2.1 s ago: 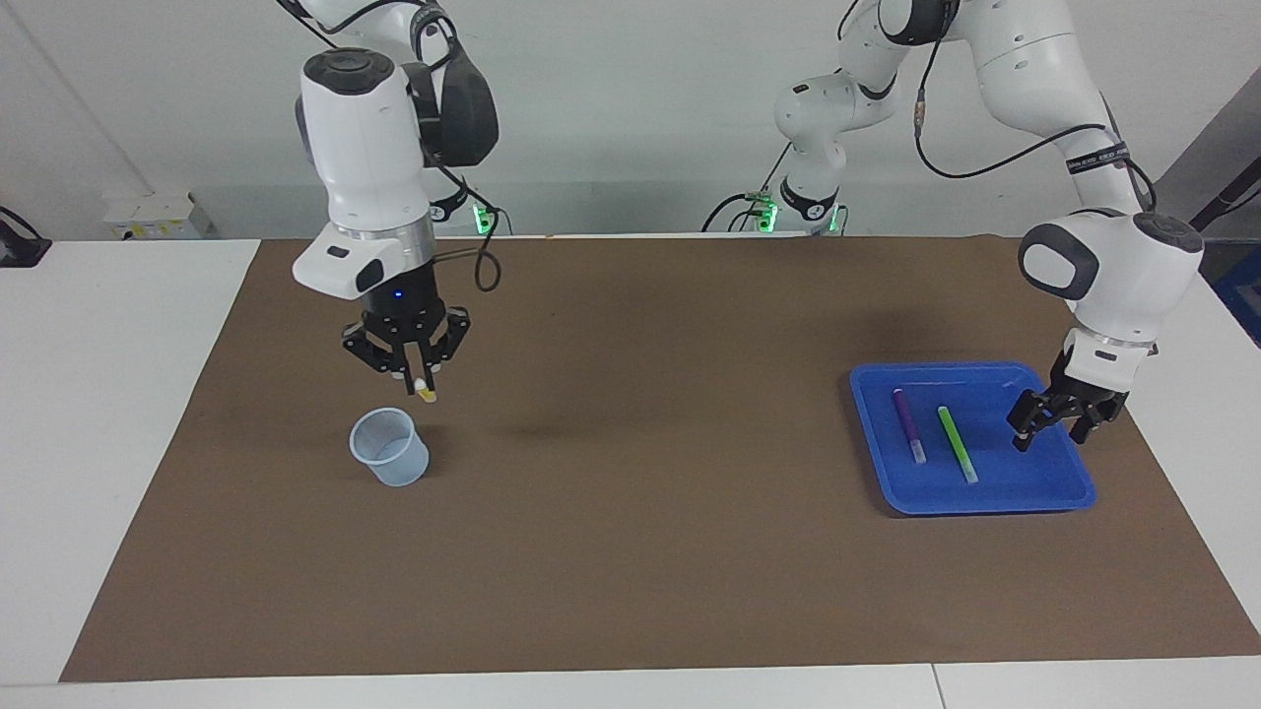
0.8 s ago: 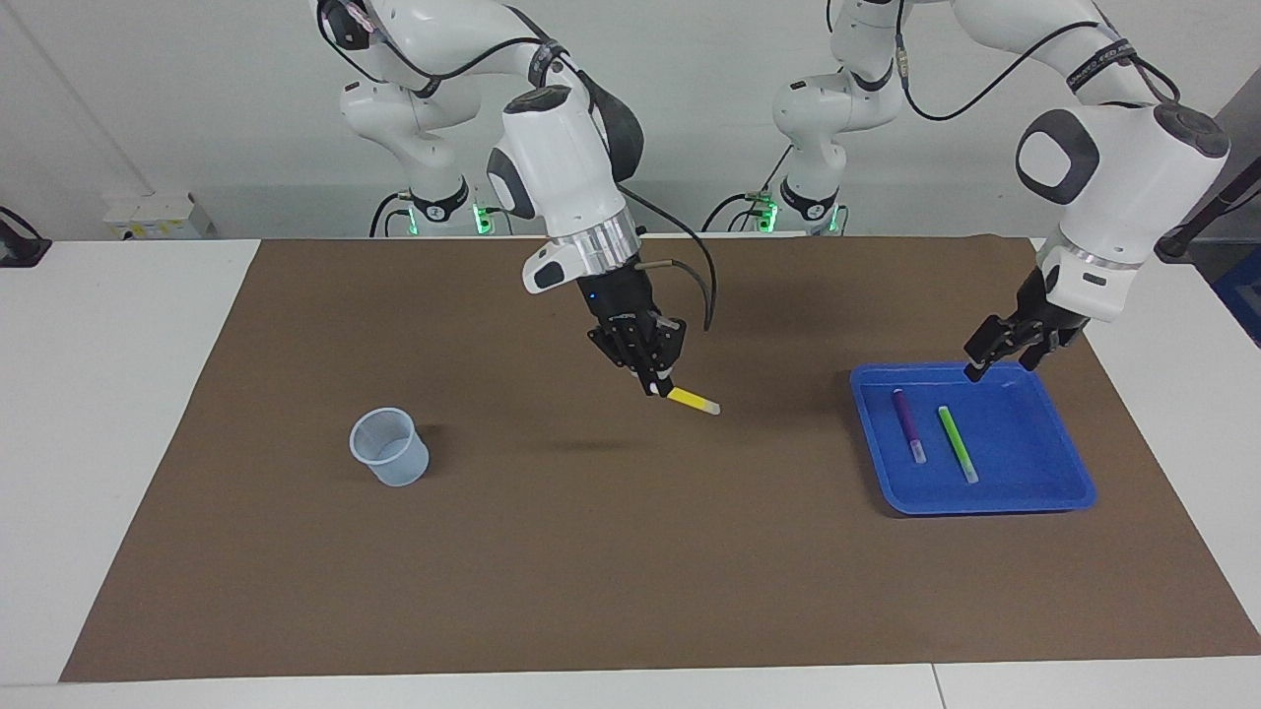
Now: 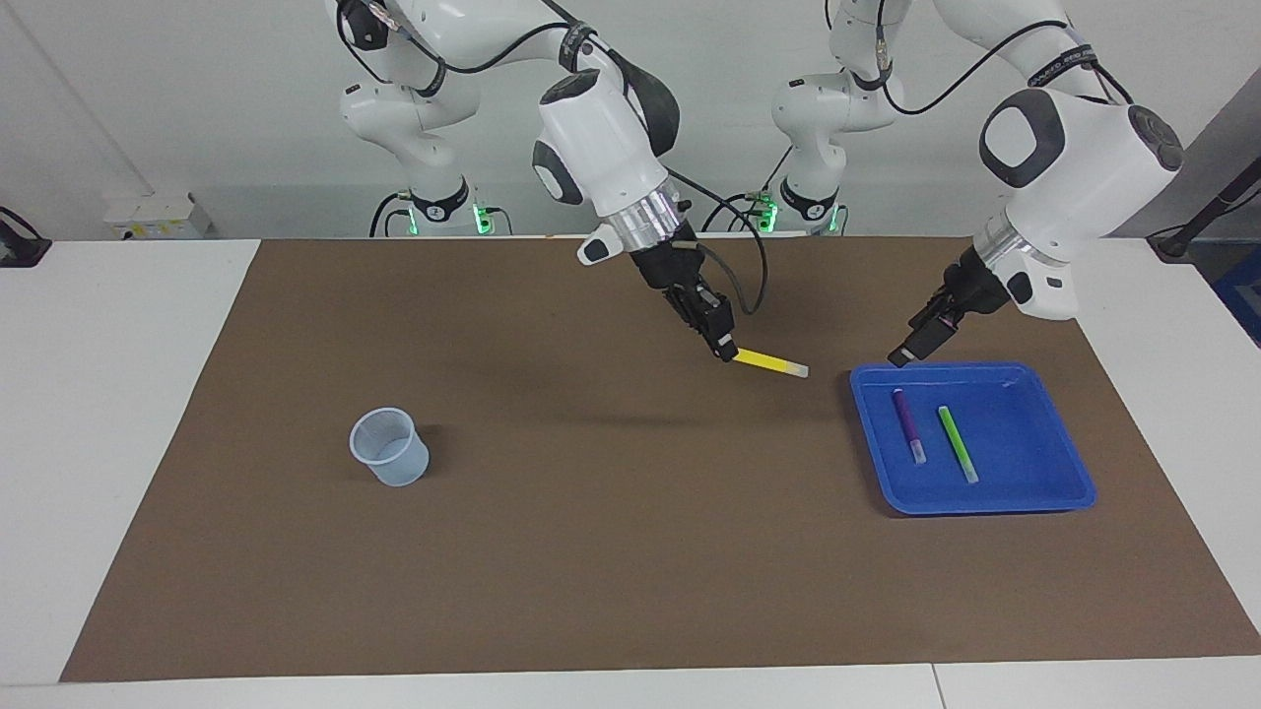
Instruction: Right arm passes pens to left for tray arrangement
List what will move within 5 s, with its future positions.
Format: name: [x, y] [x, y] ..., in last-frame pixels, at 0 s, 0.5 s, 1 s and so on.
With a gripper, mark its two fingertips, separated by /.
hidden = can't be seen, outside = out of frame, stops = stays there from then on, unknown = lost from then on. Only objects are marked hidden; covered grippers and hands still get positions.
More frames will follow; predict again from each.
yellow pen: [766, 360] [776, 352] [785, 346] [790, 345] [790, 345] [790, 345] [792, 345] [806, 338] [829, 335] [884, 340] [953, 356]
robot's left gripper: [897, 362]/[915, 330] [871, 348]/[863, 302] [834, 341]/[827, 295] [820, 347]/[810, 305] [804, 358]/[793, 324] [793, 355]/[787, 338] [793, 353]/[791, 345] [800, 351]/[799, 344] [831, 343]/[831, 337] [886, 348]/[890, 344] [959, 360]/[967, 358]
robot's right gripper: [725, 355]/[731, 358] [736, 346]/[742, 350] [751, 337]/[757, 341] [749, 341]/[755, 345] [751, 339]/[757, 343] [751, 339]/[757, 343] [753, 337]/[758, 341] [754, 334]/[762, 339] [721, 338]/[748, 357] [619, 355]/[661, 375] [494, 346]/[545, 362]

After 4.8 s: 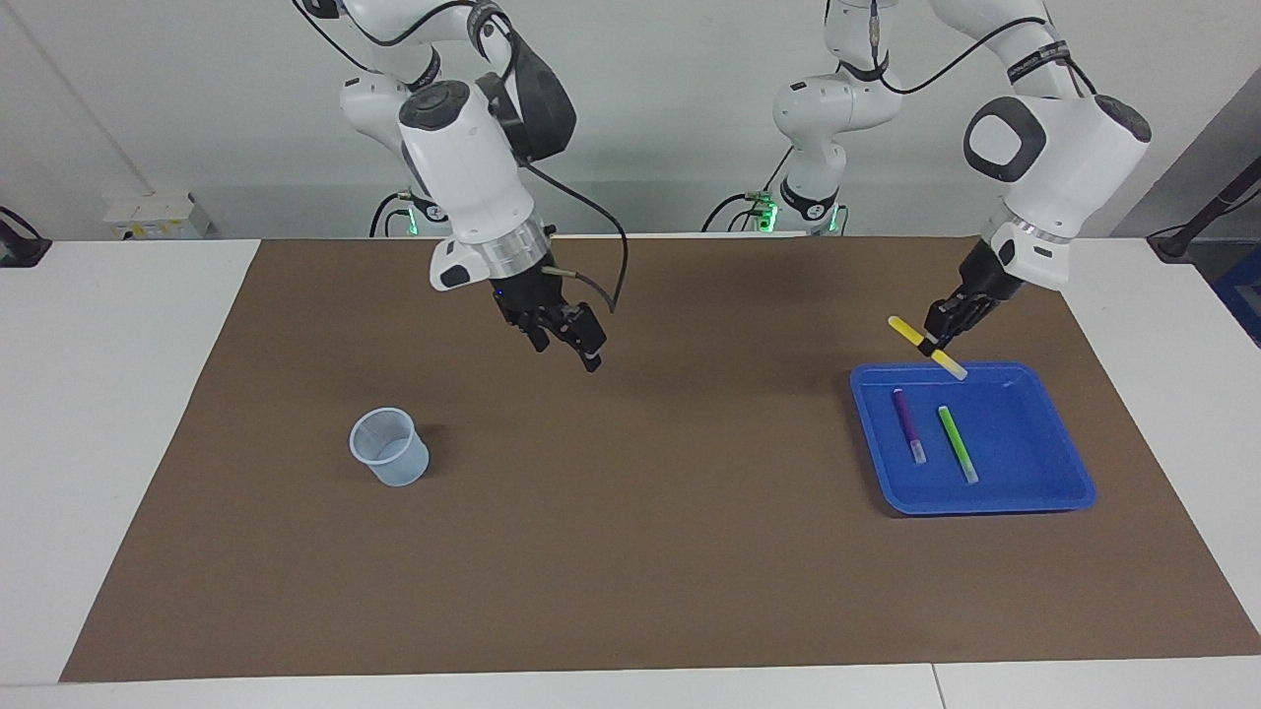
yellow pen: [928, 347] [985, 368] [1008, 389] [1025, 420] [1018, 429] [1009, 428] stops
robot's left gripper: [927, 353]/[933, 351] [981, 371]/[991, 370] [1002, 395]/[1014, 394] [1027, 428]/[1038, 427] [1016, 434]/[1026, 433] [1002, 432]/[1013, 432] [995, 435]/[1036, 433] [1018, 437]/[1076, 433] [1028, 432]/[1086, 428] [1001, 386]/[1068, 386] [986, 339]/[1056, 334]
robot's right gripper: [546, 349]/[594, 367] [419, 332]/[478, 343] [315, 312]/[382, 315] [296, 314]/[365, 314] [280, 314]/[354, 314] [251, 313]/[324, 314] [258, 307]/[333, 307] stops

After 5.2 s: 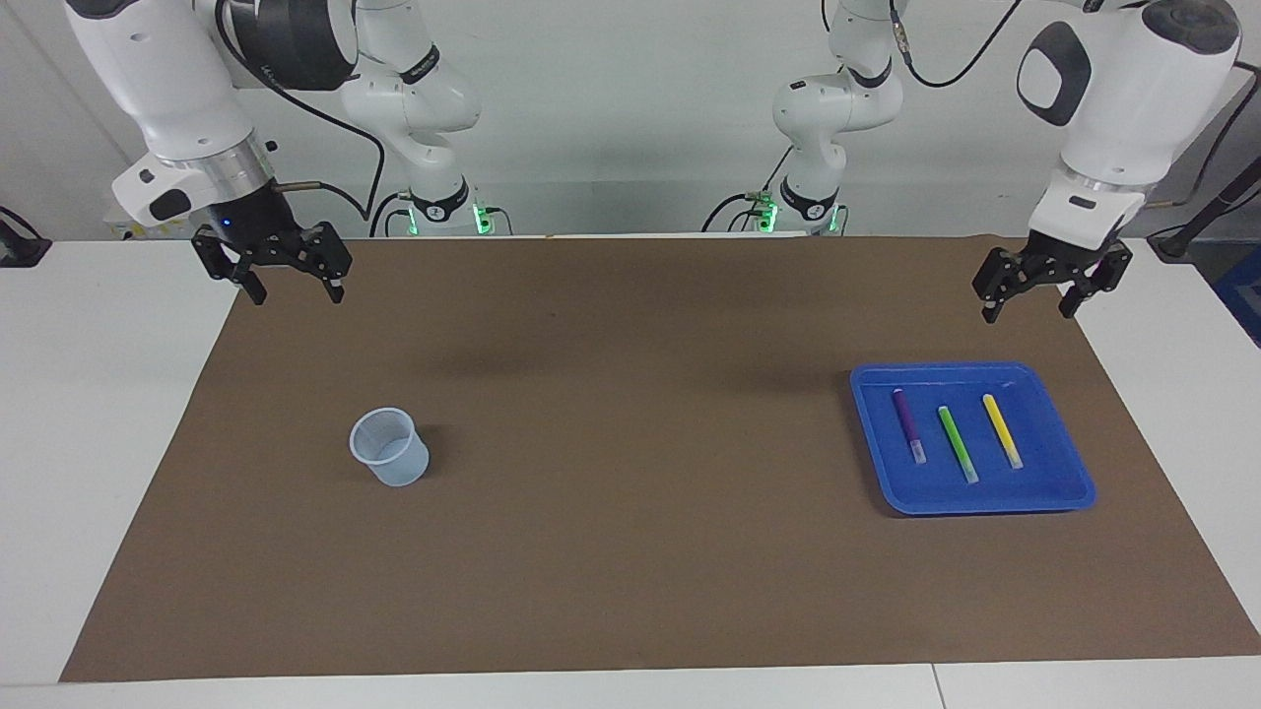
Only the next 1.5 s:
robot's left gripper: [993, 312]/[1065, 307] [973, 282]/[1044, 278] stops

